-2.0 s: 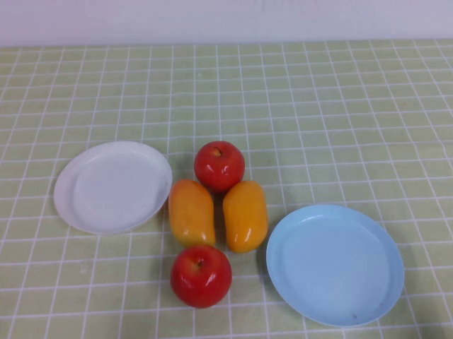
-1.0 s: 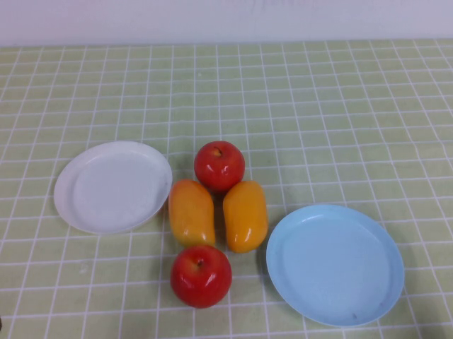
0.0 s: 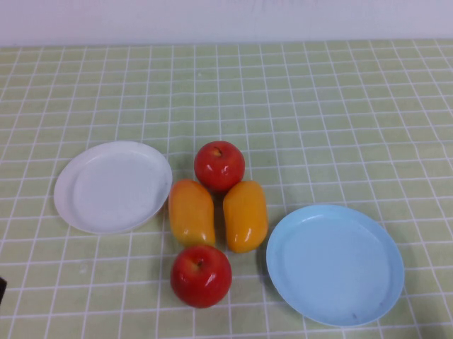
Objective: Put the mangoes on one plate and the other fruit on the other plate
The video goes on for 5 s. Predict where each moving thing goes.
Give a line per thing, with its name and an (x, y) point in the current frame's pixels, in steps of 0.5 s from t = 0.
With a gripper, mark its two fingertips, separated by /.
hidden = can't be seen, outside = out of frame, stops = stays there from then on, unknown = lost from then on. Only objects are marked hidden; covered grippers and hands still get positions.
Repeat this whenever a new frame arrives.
red apple: (201, 276) (201, 276) (201, 276) (201, 276) (201, 276) (203, 277) (205, 277) (192, 266) (119, 192) (79, 186) (93, 203)
robot's left gripper: outside (45, 248)/(45, 248) (170, 245)/(170, 245) (180, 249)/(215, 281) (182, 243)/(220, 279) (181, 253)/(218, 288) (188, 256)/(221, 283) (175, 244)/(209, 272) (102, 170)/(139, 195) (60, 171)/(99, 186) (65, 177)/(109, 195)

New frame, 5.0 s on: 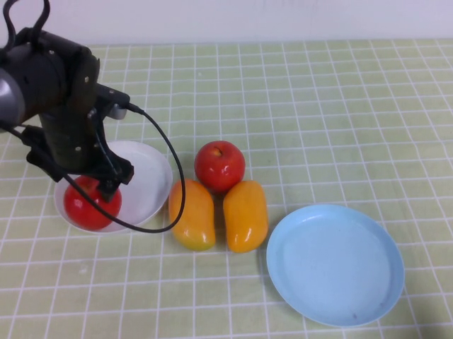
red apple: (93, 203) (126, 182) (134, 174) (143, 166) (146, 162) stops
red apple: (219, 167) (219, 167) (219, 167) (219, 167) (219, 167) (218, 164) (205, 137) (168, 97) (129, 126) (90, 173) (92, 196)
robot's left gripper: (65, 177)/(109, 195) (81, 152)/(127, 165) (163, 127)/(205, 145) (195, 130)/(232, 153) (202, 146)/(237, 169) (206, 148)/(236, 167) (194, 127)/(226, 147) (144, 68)/(183, 93) (69, 121)/(113, 145) (56, 157)/(98, 174) (74, 177)/(112, 195)

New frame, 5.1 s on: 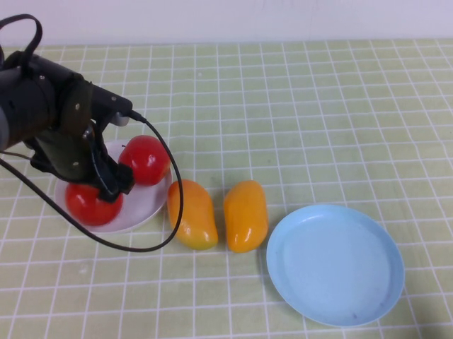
red apple: (94, 199) (101, 203) (104, 203) (107, 203) stops
robot's left gripper: (72, 176)/(113, 196) (56, 157)/(100, 175) (40, 127)/(42, 128) (7, 232)/(7, 232) (11, 217)/(11, 218) outside outside outside stops

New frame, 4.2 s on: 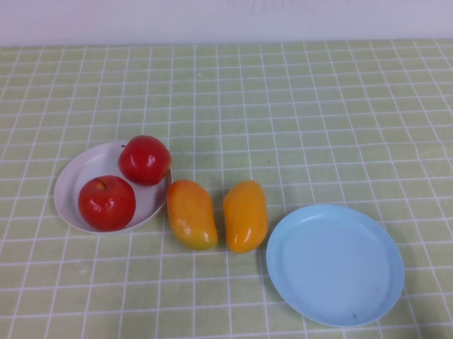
yellow-orange mango: (246, 216) (246, 216) (246, 216) (246, 216) (246, 216) (252, 215) (258, 208) (280, 226) (312, 263) (329, 262) (329, 261)
robot's right gripper: outside outside outside (396, 229)/(396, 229) (240, 194)/(277, 190) (230, 200)/(269, 196) (232, 212)/(266, 205) (283, 214)/(320, 200) (290, 259)/(327, 249) (281, 243)/(328, 230) (190, 207)/(236, 193)

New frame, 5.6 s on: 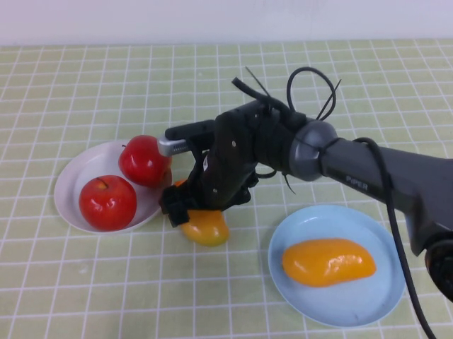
yellow-orange mango: (328, 262) (329, 264) (329, 264) (328, 264) (326, 256) (324, 252) stops
reddish-orange mango: (199, 213) (214, 197) (320, 220) (352, 301) (350, 296) (349, 294) stops
robot's right gripper: (173, 220)/(215, 208) (189, 207)/(224, 193) (292, 236)/(325, 206) (338, 332)/(345, 285) (338, 327)/(341, 282) (337, 321)/(345, 275) (343, 305)/(358, 258) (380, 312)/(381, 309) (396, 316)/(396, 316) (446, 269)/(446, 269) outside

